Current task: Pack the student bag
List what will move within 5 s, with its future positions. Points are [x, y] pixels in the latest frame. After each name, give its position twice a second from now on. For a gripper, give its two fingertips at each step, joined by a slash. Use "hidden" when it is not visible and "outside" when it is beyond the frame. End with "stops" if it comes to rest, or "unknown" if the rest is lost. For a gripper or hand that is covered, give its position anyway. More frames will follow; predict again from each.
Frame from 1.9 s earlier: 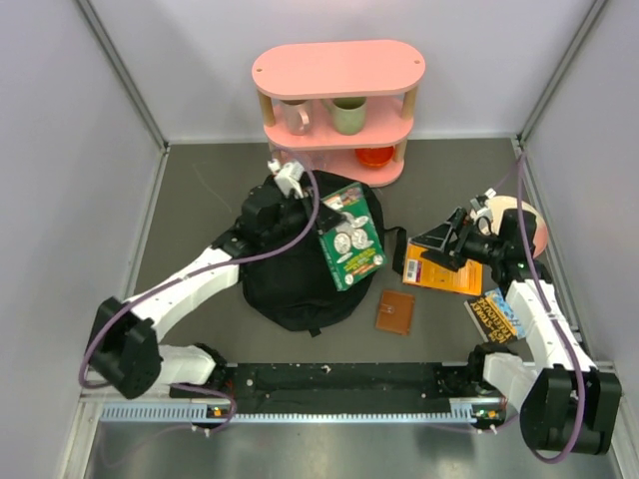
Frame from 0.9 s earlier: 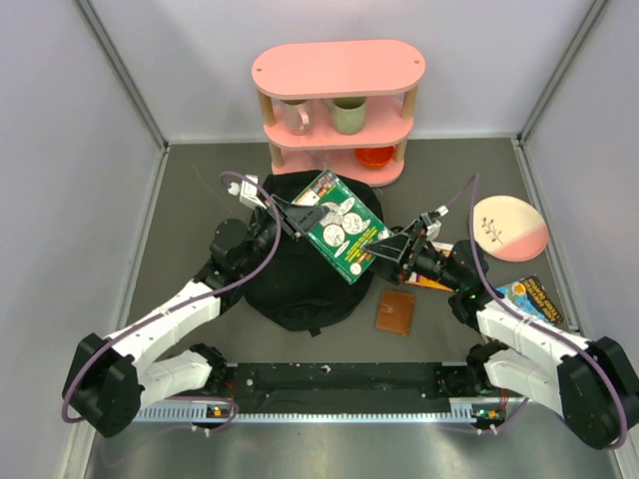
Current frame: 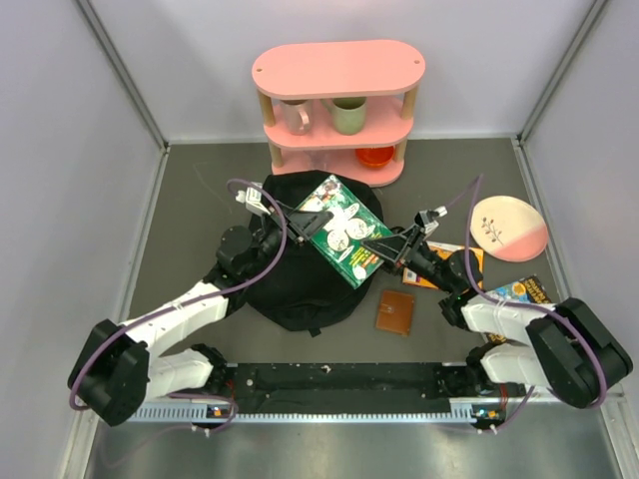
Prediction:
green book: [344, 232] [368, 243] [392, 254] [406, 262] [410, 263] [430, 258] [433, 266] [400, 281] [375, 280] [369, 262] [360, 257]
black backpack: [313, 250] [313, 250] [313, 250] [313, 251] [315, 251] [322, 251] [329, 253] [336, 255] [341, 255] [341, 256] [339, 261]
robot's left gripper: [328, 214]/[330, 212] [297, 230]/[323, 228] [291, 287]/[320, 303] [299, 296]/[316, 308] [313, 296]/[313, 296] [326, 271]/[326, 271] [337, 237]/[337, 237] [349, 224]/[349, 224] [363, 229]/[363, 229] [359, 224]/[359, 224] [355, 221]/[355, 221]
robot's right gripper: [361, 242]/[360, 245] [379, 244]/[380, 246] [413, 265]/[417, 268] [414, 269]/[418, 272] [413, 272]/[417, 275] [430, 263]/[434, 266] [446, 275]/[451, 277] [409, 293]/[412, 296] [382, 280]/[384, 283] [378, 261]/[380, 265] [368, 257]/[370, 261]

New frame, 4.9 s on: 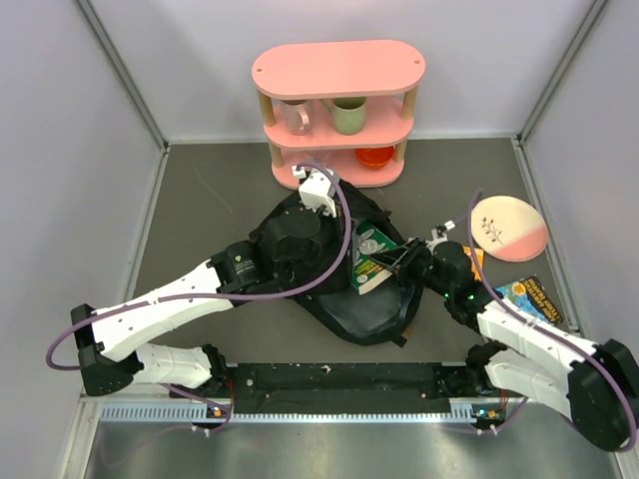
green book: [361, 256] [345, 263] [333, 260] [322, 256] [317, 261] [317, 268] [326, 272] [313, 265] [297, 260] [297, 260] hidden
black backpack: [339, 260] [336, 263] [328, 262] [321, 261] [322, 263] [327, 266] [329, 268] [317, 262] [300, 259] stops
robot's left gripper: [355, 220]/[355, 220] [352, 220]/[352, 220] [352, 226]/[352, 226] [326, 222]/[326, 222] [304, 219]/[304, 219] [299, 215]/[299, 215] [300, 214]/[300, 214] [290, 207]/[290, 207] [268, 203]/[268, 203] [277, 219]/[303, 227] [317, 202]/[349, 219]
robot's right gripper: [370, 257]/[372, 261] [348, 262]/[350, 265] [331, 257]/[334, 259] [328, 262]/[332, 265] [310, 259]/[325, 271] [330, 269]/[354, 279] [355, 278]/[358, 279] [334, 275]/[334, 275] [326, 267]/[333, 268] [410, 230]/[434, 243] [465, 244]/[484, 270]

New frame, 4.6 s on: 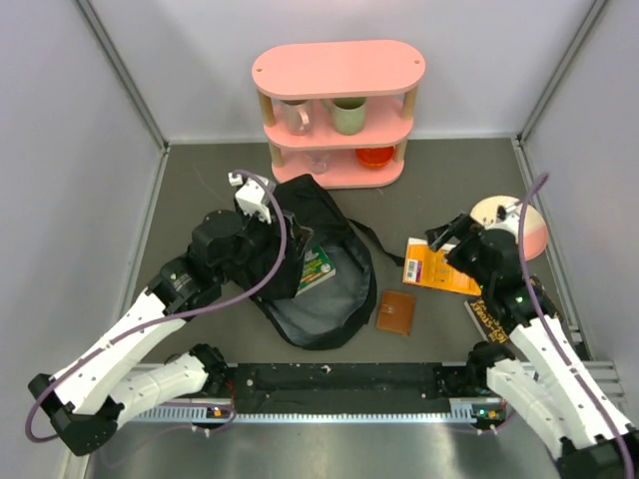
orange book: [443, 266] [443, 266] [443, 267] [442, 267] [438, 266] [433, 264] [434, 259] [424, 247] [385, 242] [353, 277] [354, 288]
robot's left gripper: [281, 220]/[310, 230] [333, 198]/[365, 215] [406, 228]/[433, 238] [405, 245]/[432, 251] [401, 256]/[428, 261] [399, 253]/[414, 254] [409, 250]/[409, 250] [408, 224]/[408, 224] [348, 246]/[348, 246] [316, 274]/[316, 274] [321, 281]/[322, 281]
robot's right gripper: [428, 231]/[452, 248] [466, 245]/[485, 271] [468, 256]/[487, 282] [466, 254]/[484, 279] [461, 251]/[476, 274] [461, 256]/[470, 270] [459, 257]/[469, 273] [450, 246]/[462, 270] [426, 249]/[433, 268] [394, 262]/[403, 278] [377, 273]/[387, 288]

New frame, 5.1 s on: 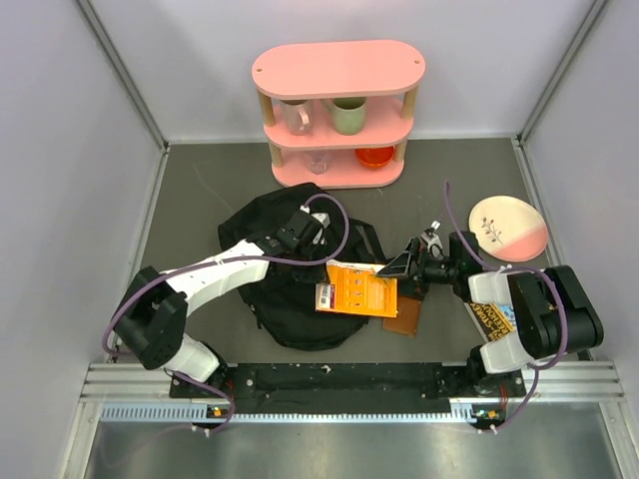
orange book: [356, 289] [361, 285] [362, 274] [364, 261] [363, 256] [358, 258] [362, 258] [363, 260] [412, 252] [427, 252] [443, 253]
robot's left gripper: [325, 281]/[327, 281] [327, 281]/[332, 281] [303, 259]/[334, 258] [314, 240]/[338, 243] [338, 239]/[339, 240] [332, 241]/[334, 242] [337, 241]/[339, 242] [321, 241]/[340, 248] [308, 270]/[337, 284] [347, 310]/[369, 338] [339, 306]/[359, 330]
robot's right gripper: [377, 273]/[388, 289] [380, 277]/[382, 280] [385, 262]/[386, 262] [388, 245]/[388, 245] [389, 247]/[389, 248] [388, 253]/[388, 260] [381, 259]/[380, 262] [381, 260]/[381, 261] [421, 255]/[422, 256] [450, 255]/[451, 257] [451, 259]/[453, 261]

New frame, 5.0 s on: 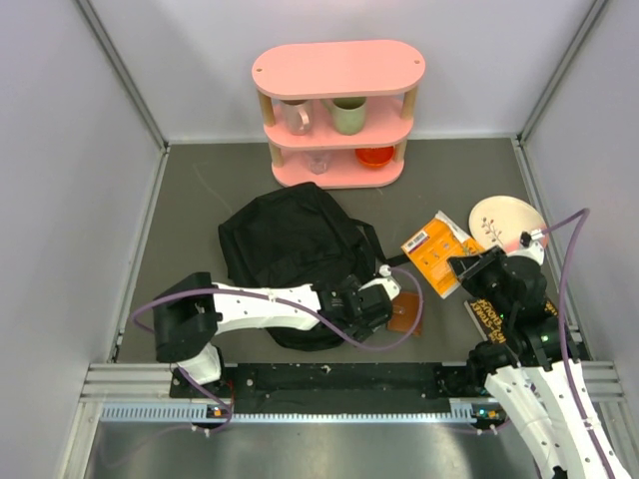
orange book: [443, 253] [441, 255] [435, 258] [411, 273] [382, 281] [352, 278] [332, 260] [318, 252] [316, 259] [308, 254] [305, 249]
robot's left gripper: [338, 306]/[358, 329] [342, 307]/[342, 307] [331, 270]/[331, 270] [313, 236]/[313, 236] [323, 229]/[323, 229] stops
robot's right gripper: [451, 259]/[453, 261] [449, 260]/[451, 262] [445, 262]/[447, 263] [423, 277]/[424, 279] [401, 283]/[402, 285] [369, 278]/[370, 279] [335, 256]/[336, 258] [320, 255]/[331, 263] [336, 272]/[340, 274] [320, 259]/[320, 259] [309, 253]/[318, 259]

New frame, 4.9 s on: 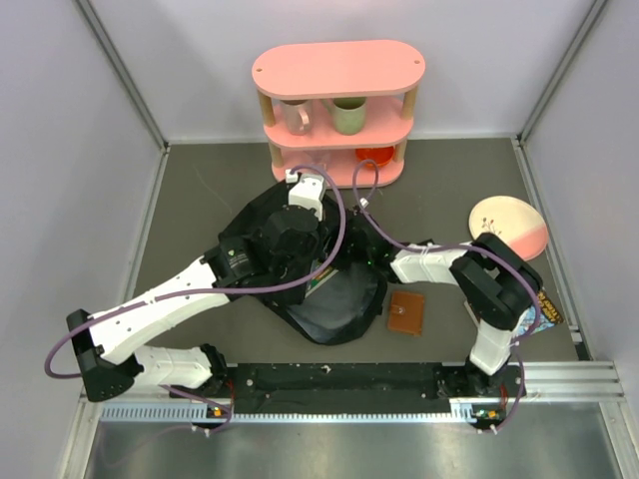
blue and black book: [514, 311] [514, 311] [514, 311] [514, 311] [514, 311] [511, 307] [504, 299] [481, 278] stops
robot's left gripper: [324, 230]/[324, 230] [323, 232]/[323, 232] [326, 244]/[352, 255] [330, 236]/[363, 255] [342, 241]/[373, 262] [347, 241]/[378, 263] [351, 243]/[382, 264] [364, 243]/[394, 265] [385, 239]/[414, 257] [416, 255]/[444, 268] [422, 266]/[448, 277]
robot's right gripper: [308, 252]/[315, 257] [336, 256]/[354, 264] [404, 243]/[430, 260] [504, 265]/[524, 300] [535, 299]/[543, 335] [530, 305]/[538, 339] [519, 287]/[533, 318] [476, 275]/[490, 303] [477, 252]/[496, 281] [496, 270]/[514, 300] [502, 263]/[520, 293]

